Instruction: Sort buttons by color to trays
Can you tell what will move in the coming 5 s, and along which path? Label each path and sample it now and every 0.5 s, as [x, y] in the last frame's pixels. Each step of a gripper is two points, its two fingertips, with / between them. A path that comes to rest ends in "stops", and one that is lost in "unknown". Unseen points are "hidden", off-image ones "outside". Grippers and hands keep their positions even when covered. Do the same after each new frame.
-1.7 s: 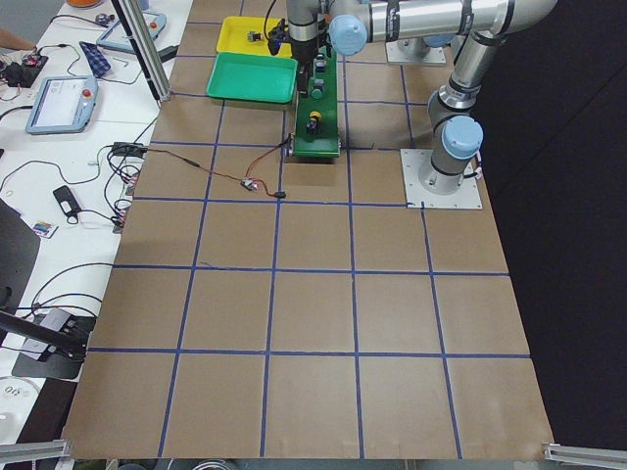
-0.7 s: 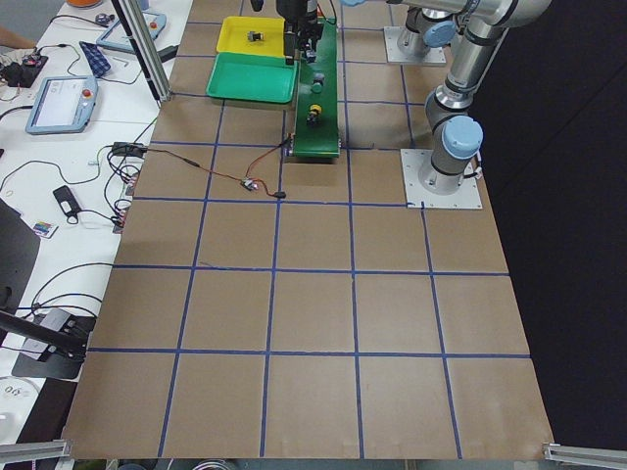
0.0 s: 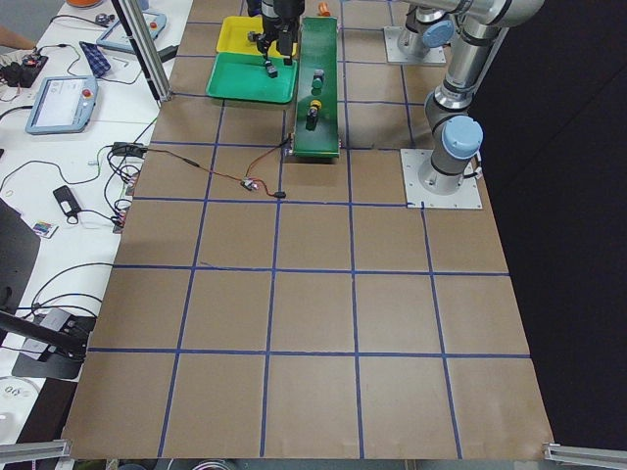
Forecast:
green push button: [317, 78] [317, 76] [317, 73] [318, 70] [318, 67] [318, 63] [318, 60] [317, 58] [317, 55] [306, 51] [292, 46]
yellow push button: [313, 111] [313, 108] [313, 104] [314, 101] [314, 98] [314, 95] [315, 92] [315, 89] [315, 86] [315, 83] [315, 80]
robot's left gripper: [289, 65]/[294, 44] [276, 68]/[281, 47] [275, 68]/[280, 48] [275, 69]/[280, 48] [286, 70]/[291, 50] [300, 71]/[306, 52] [305, 72]/[310, 52] [311, 74]/[314, 54] stops
robot's right gripper: [268, 60]/[278, 54] [275, 41]/[291, 32] [298, 29]/[316, 20] [305, 39]/[324, 29] [306, 50]/[324, 41] [307, 57]/[326, 47] [310, 61]/[328, 50] [313, 63]/[328, 54] [311, 60]/[321, 55] [301, 51]/[310, 47] [284, 48]/[292, 45]

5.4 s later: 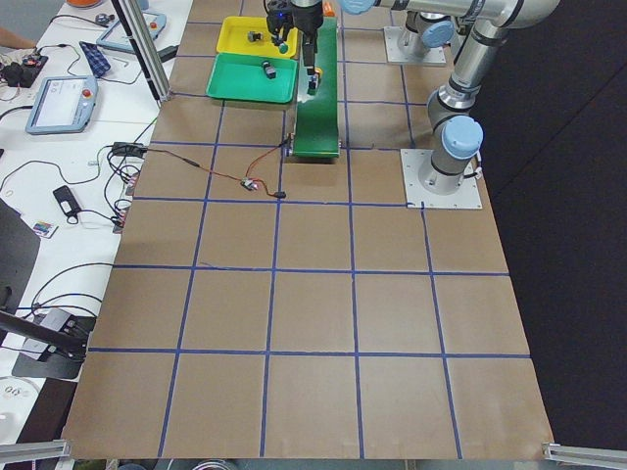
green push button: [280, 43] [282, 57] [283, 71] [284, 77] stops
yellow push button: [315, 78] [315, 76] [315, 73] [315, 70] [315, 67] [315, 65] [315, 62] [314, 60] [314, 58] [297, 52] [280, 47]
robot's right gripper: [277, 45]/[285, 43] [267, 38]/[278, 35] [278, 47]/[294, 40] [296, 58]/[314, 51] [298, 60]/[318, 54] [304, 64]/[323, 57] [306, 69]/[325, 60] [310, 69]/[320, 63] [309, 67]/[315, 63] [293, 48]/[299, 43] [274, 35]/[278, 30]

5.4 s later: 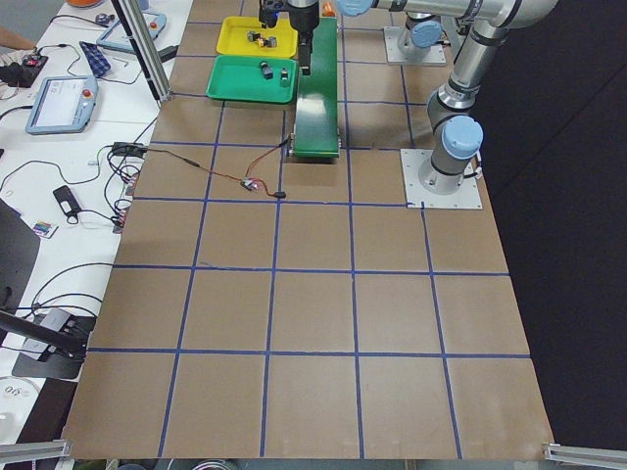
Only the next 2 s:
robot's right gripper: [265, 29]/[271, 19] [278, 10]/outside outside outside outside

